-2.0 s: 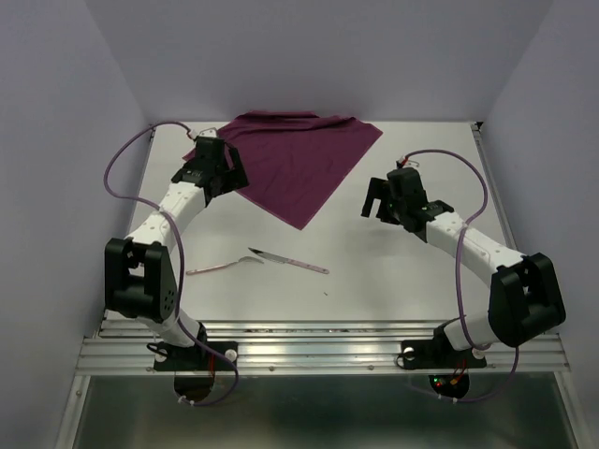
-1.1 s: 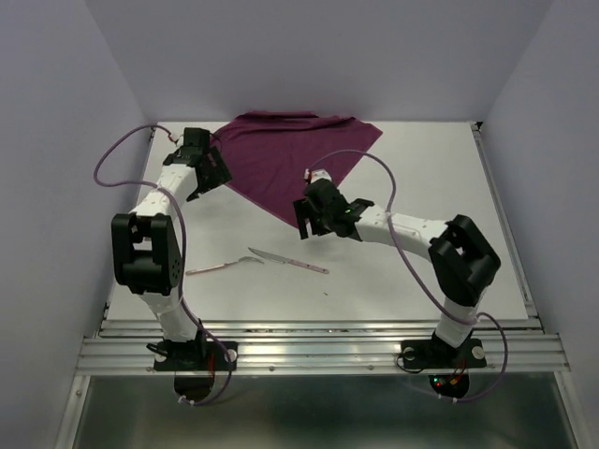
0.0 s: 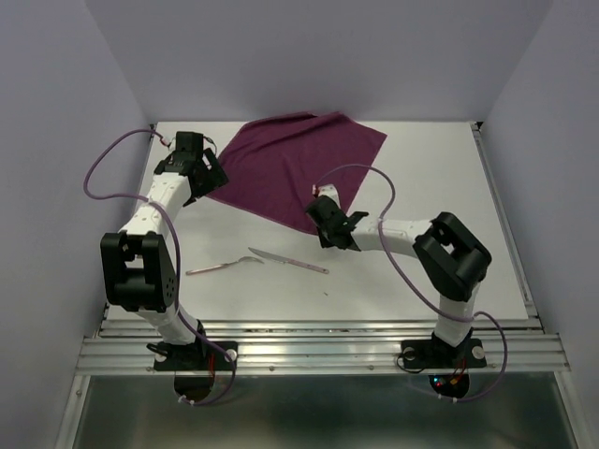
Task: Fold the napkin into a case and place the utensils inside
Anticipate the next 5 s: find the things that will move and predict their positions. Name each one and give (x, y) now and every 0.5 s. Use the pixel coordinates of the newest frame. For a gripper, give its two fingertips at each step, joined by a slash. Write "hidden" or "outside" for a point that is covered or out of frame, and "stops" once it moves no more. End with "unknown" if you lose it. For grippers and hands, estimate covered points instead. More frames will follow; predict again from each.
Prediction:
purple cloth napkin: (299, 171) (309, 182) (312, 184) (312, 185) (313, 185) (317, 185) stops
robot's left gripper: (196, 199)/(221, 185) (206, 211)/(229, 198) (218, 231)/(236, 220) (229, 222)/(229, 222) (232, 222)/(232, 222) (239, 220)/(239, 220) (241, 219)/(241, 219) (243, 215)/(243, 215) (242, 170)/(242, 170) (252, 217)/(252, 217) (251, 217)/(251, 217)
robot's right gripper: (331, 235)/(331, 235) (363, 233)/(382, 234) (360, 226)/(382, 229) (361, 224)/(382, 228) (368, 233)/(388, 239) (363, 242)/(378, 250) (370, 242)/(387, 253) (372, 245)/(372, 245) (387, 180)/(387, 180) (371, 239)/(387, 247) (362, 255)/(378, 261)

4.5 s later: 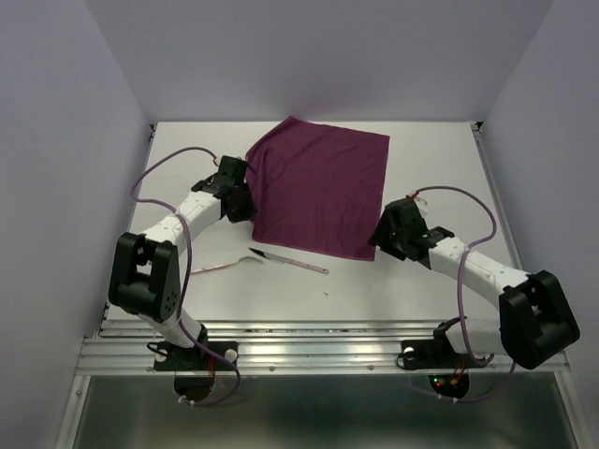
robot's left gripper: (252, 217)/(252, 217) (251, 217)/(251, 217) (252, 218)/(252, 218) (261, 219)/(261, 219) (278, 223)/(278, 223) stops
robot's right gripper: (371, 240)/(387, 247) (362, 255)/(378, 261) (364, 249)/(364, 249) (385, 248)/(385, 248) (387, 248)/(403, 256) (372, 239)/(387, 246) (369, 238)/(384, 244) (373, 251)/(387, 256) (375, 247)/(375, 247) (378, 251)/(390, 257) (372, 252)/(390, 258)

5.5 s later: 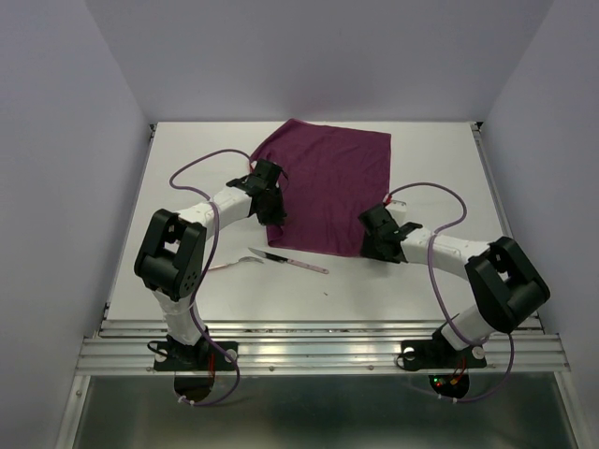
purple cloth napkin: (328, 188) (328, 188) (337, 175) (360, 143) (371, 140) (367, 177) (364, 215) (362, 206) (362, 197) (362, 191) (361, 189)
robot's left gripper: (283, 223)/(283, 223) (283, 223)/(283, 223) (286, 195)/(286, 195) (284, 118)/(284, 118) (245, 64)/(245, 64) (269, 91)/(269, 91) (286, 142)/(286, 142) (289, 141)/(289, 141) (292, 132)/(292, 132) (291, 122)/(291, 122) (292, 121)/(292, 121)
robot's right gripper: (366, 252)/(384, 256) (372, 250)/(373, 250) (388, 238)/(388, 238) (444, 105)/(444, 105) (542, 72)/(542, 72) (531, 90)/(531, 90) (454, 135)/(454, 135) (434, 137)/(434, 137) (432, 130)/(432, 130) stops

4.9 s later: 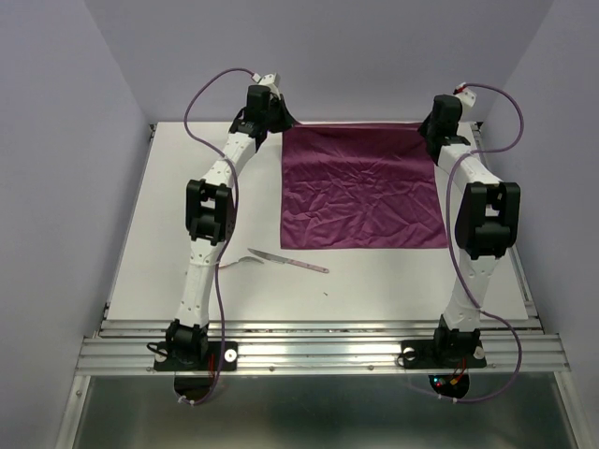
purple cloth napkin: (361, 187) (360, 195) (360, 204) (361, 212) (363, 216) (363, 216) (362, 217) (360, 217) stops
robot's left gripper: (292, 121)/(292, 121) (289, 136)/(289, 136) (293, 160)/(293, 160) (303, 204)/(303, 204) (303, 217)/(303, 217) (306, 227)/(306, 227) (301, 230)/(301, 230) (285, 233)/(304, 231) (284, 207)/(307, 204) (291, 221)/(303, 219) (288, 210)/(298, 207)
robot's right gripper: (432, 125)/(432, 125) (429, 142)/(429, 142) (434, 177)/(434, 177) (434, 210)/(434, 210) (436, 217)/(436, 217) (434, 225)/(434, 225) (434, 231)/(434, 231) (433, 232)/(433, 232) (421, 216)/(442, 231) (434, 221)/(439, 225) (432, 233)/(433, 235)

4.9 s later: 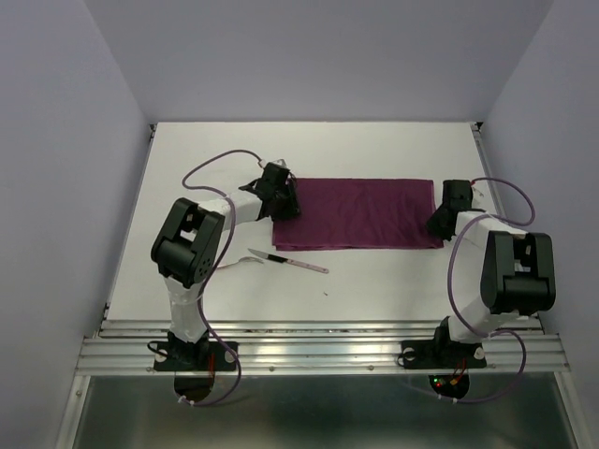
robot's left gripper: (288, 215)/(299, 212) (282, 201)/(293, 199) (268, 230)/(279, 228) (273, 227)/(273, 227) (272, 217)/(272, 217) (273, 218)/(273, 218) (273, 221)/(273, 221) (274, 223)/(274, 223) (273, 223)/(273, 223) (274, 218)/(274, 218) (275, 219)/(275, 219)
robot's right gripper: (433, 230)/(435, 231) (434, 232)/(436, 234) (431, 231)/(434, 233) (431, 234)/(434, 236) (431, 240)/(436, 244) (424, 252)/(427, 255) (426, 253)/(426, 253) (426, 252)/(426, 252) (426, 252)/(426, 252) (429, 245)/(429, 245) (430, 245)/(430, 245)

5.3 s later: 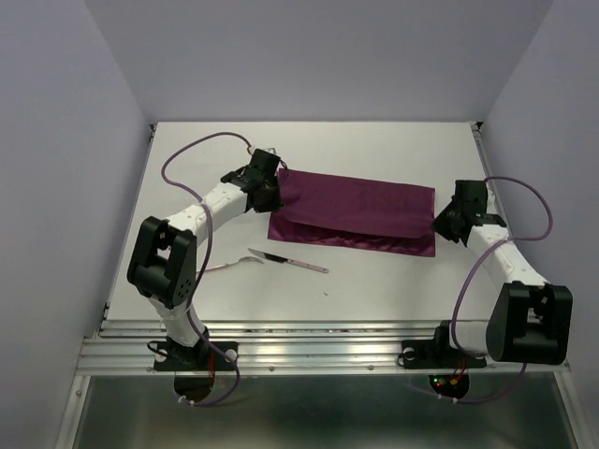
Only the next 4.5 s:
robot's left gripper: (277, 208)/(277, 208) (277, 225)/(277, 225) (271, 231)/(285, 229) (284, 183)/(293, 182) (312, 189)/(316, 189) (305, 187)/(309, 187) (303, 186)/(307, 186) (299, 187)/(304, 186) (278, 178)/(282, 177) (277, 176)/(282, 175)
robot's right gripper: (437, 228)/(437, 228) (437, 239)/(437, 239) (432, 237)/(442, 245) (437, 208)/(437, 208) (377, 182)/(377, 182) (356, 186)/(356, 186) (398, 189)/(398, 189) (427, 195)/(427, 195) stops

